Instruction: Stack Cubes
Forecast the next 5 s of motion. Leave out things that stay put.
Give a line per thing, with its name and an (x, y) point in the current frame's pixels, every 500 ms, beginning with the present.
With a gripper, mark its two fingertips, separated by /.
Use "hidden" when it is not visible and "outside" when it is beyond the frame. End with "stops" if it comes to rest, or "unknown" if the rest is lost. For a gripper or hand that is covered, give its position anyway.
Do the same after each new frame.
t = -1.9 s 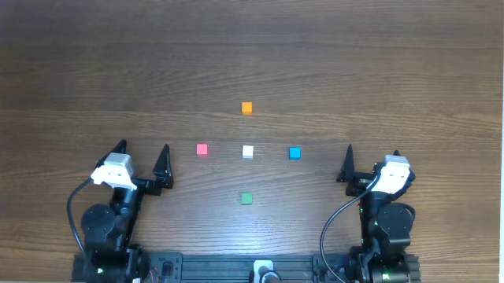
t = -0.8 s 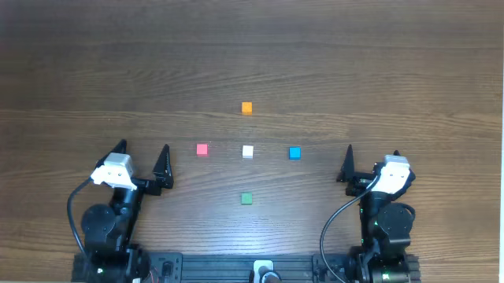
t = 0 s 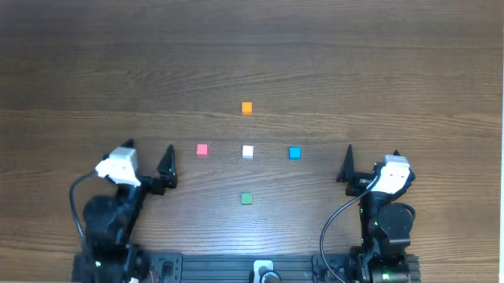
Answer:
robot's left gripper: (133, 141)/(171, 146) (177, 120)/(213, 123) (191, 141)/(226, 141) (187, 150)/(221, 148) (188, 149)/(218, 148) (195, 151)/(215, 150) (199, 151)/(210, 150) (201, 150)/(208, 150) (239, 137)/(247, 137) (244, 144)/(251, 144) (246, 144)/(253, 144)

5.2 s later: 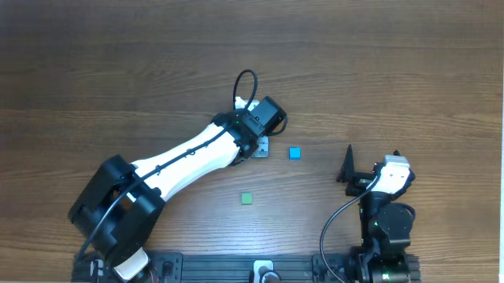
robot's left gripper: (246, 144)/(253, 144) (246, 147)/(253, 148) (246, 147)/(253, 147) (246, 147)/(253, 147) (246, 147)/(253, 147) (246, 148)/(253, 148) (246, 148)/(253, 148) (244, 148)/(254, 148) (239, 147)/(258, 148) (246, 93)/(270, 90) (237, 103)/(258, 101)

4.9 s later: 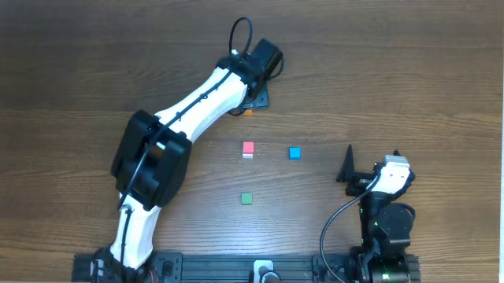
robot's left gripper: (236, 102)/(257, 100) (241, 108)/(260, 106) (243, 110)/(257, 108) (245, 111)/(253, 110) (244, 108)/(251, 107) (255, 130)/(263, 130) (245, 143)/(253, 143) stops

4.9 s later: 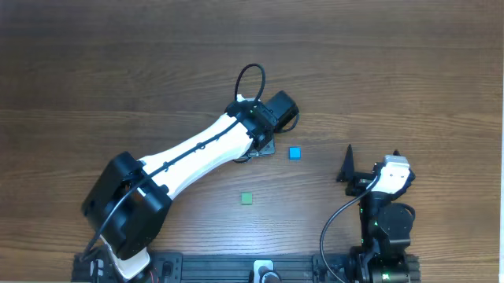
robot's left gripper: (246, 146)/(253, 145) (246, 146)/(253, 145) (238, 147)/(260, 146) (226, 126)/(261, 117) (174, 59)/(212, 41) (89, 96)/(126, 78) (87, 123)/(126, 117) (92, 136)/(130, 130) (103, 147)/(139, 139) stops

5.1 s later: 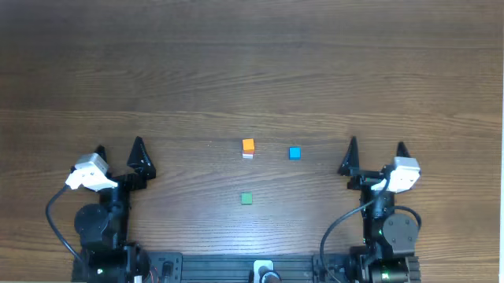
robot's right gripper: (357, 137)/(401, 141) (319, 146)/(356, 129) (283, 157)/(313, 147) (241, 205)/(276, 191) (231, 203)/(269, 197) (230, 200)/(267, 199) (229, 198)/(264, 197) (232, 196)/(264, 196) (237, 197)/(260, 196) (239, 196)/(257, 196) (242, 196)/(255, 196)

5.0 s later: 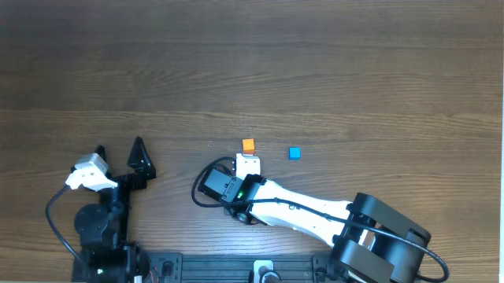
robot's right gripper: (242, 196)/(255, 196) (244, 196)/(252, 196) (255, 197)/(259, 196) (243, 150)/(248, 150) (250, 139)/(254, 139) (242, 142)/(246, 142) (246, 140)/(250, 140) (247, 140)/(251, 140) (247, 140)/(252, 139) (246, 140)/(254, 139) (243, 141)/(257, 139)

